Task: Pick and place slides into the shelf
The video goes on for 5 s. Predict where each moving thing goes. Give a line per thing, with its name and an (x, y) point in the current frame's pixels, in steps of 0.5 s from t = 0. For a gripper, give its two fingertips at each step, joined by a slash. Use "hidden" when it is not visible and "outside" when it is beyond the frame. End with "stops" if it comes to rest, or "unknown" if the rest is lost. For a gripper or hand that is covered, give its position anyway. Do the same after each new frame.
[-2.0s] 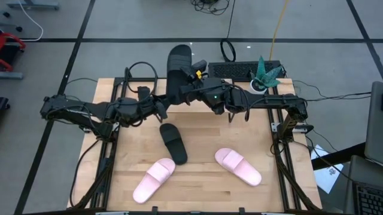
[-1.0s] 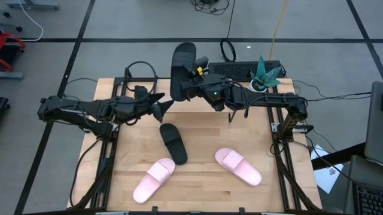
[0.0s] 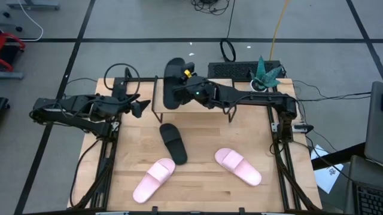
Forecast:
black slide sandal: (174, 84) (169, 87) (167, 89) (166, 90) (166, 90) (166, 89) (166, 91) stops
robot's right gripper: (174, 76)/(174, 76) (170, 78)/(170, 78) (168, 79)/(168, 79) (166, 82)/(166, 82) (167, 81)/(167, 81) (168, 80)/(168, 80) (167, 83)/(167, 83) (166, 82)/(166, 82) (165, 85)/(165, 85) (164, 87)/(164, 86) (163, 89)/(164, 85)

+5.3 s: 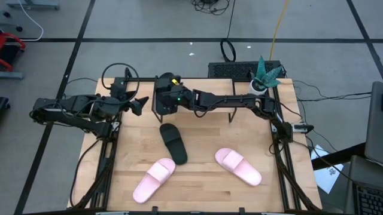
robot's left gripper: (138, 91)/(149, 97) (142, 98)/(152, 105) (157, 136)/(162, 150) (165, 142)/(173, 156) (163, 142)/(173, 153) (166, 142)/(177, 152) (165, 138)/(176, 149) (165, 135)/(174, 148) (164, 137)/(173, 149) (164, 138)/(174, 150) (164, 135)/(174, 146)
robot's right gripper: (162, 92)/(163, 87) (168, 87)/(169, 82) (190, 79)/(192, 75) (196, 80)/(199, 76) (198, 83)/(201, 78) (212, 76)/(216, 70) (217, 74)/(221, 67) (208, 84)/(212, 78) (204, 85)/(208, 79) stops

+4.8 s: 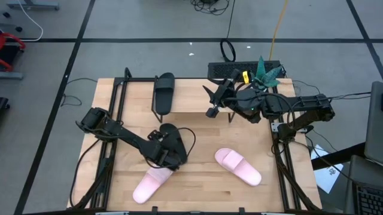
robot's left gripper: (164, 136)/(174, 147) (164, 133)/(174, 145) (164, 132)/(174, 144) (164, 133)/(174, 144) (164, 133)/(174, 144) (161, 130)/(171, 141) (162, 129)/(170, 138) (167, 134)/(169, 138) (168, 136)/(171, 140) (168, 136)/(171, 141) (166, 135)/(172, 143)

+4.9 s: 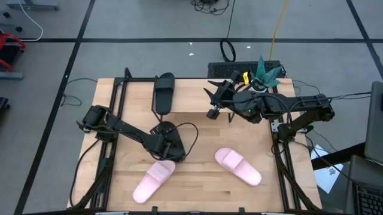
robot's left gripper: (166, 135)/(172, 143) (166, 134)/(171, 141) (167, 134)/(170, 140) (167, 134)/(171, 140) (170, 136)/(173, 142) (174, 134)/(177, 140) (173, 137)/(176, 144) (175, 136)/(178, 143) (170, 136)/(173, 141) (176, 143)/(177, 150) (172, 138)/(173, 145)

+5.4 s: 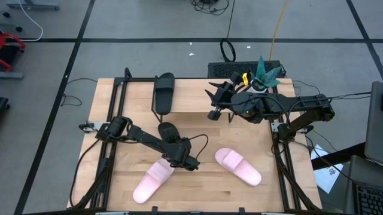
black slide sandal: (173, 143) (173, 143) (173, 143) (172, 142) (172, 142) (173, 142) (180, 145) (190, 157) (193, 143) (188, 108) (182, 85)
robot's left gripper: (171, 136)/(173, 143) (167, 134)/(170, 143) (165, 131)/(167, 139) (165, 127)/(168, 135) (162, 127)/(165, 135) (165, 132)/(165, 133) (172, 134)/(172, 134) (185, 145)/(185, 145) (192, 132)/(192, 132) (184, 89)/(184, 89) (177, 71)/(177, 71)
robot's right gripper: (206, 89)/(210, 83) (206, 89)/(210, 83) (206, 89)/(210, 84) (207, 90)/(210, 84) (207, 90)/(210, 84) (207, 90)/(210, 84) (207, 90)/(210, 84) (204, 85)/(208, 80) (233, 61)/(239, 56) (257, 45)/(264, 40) (245, 42)/(252, 37)

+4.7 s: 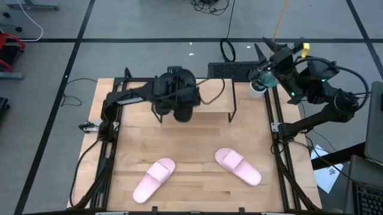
black slide sandal: (184, 96) (182, 83) (184, 82) (188, 89) (189, 91) (189, 91) (189, 90) (188, 95) (186, 96) (184, 95) (184, 93)
robot's left gripper: (181, 82)/(181, 82) (180, 68)/(180, 68) (180, 68)/(180, 68) (185, 75)/(185, 75) (186, 78)/(186, 78) (185, 78)/(185, 78) (185, 78)/(185, 78) (186, 80)/(186, 80) (184, 84)/(184, 84) (181, 81)/(181, 81) (182, 81)/(182, 81)
robot's right gripper: (255, 43)/(262, 39) (242, 41)/(249, 36) (251, 29)/(258, 25) stops

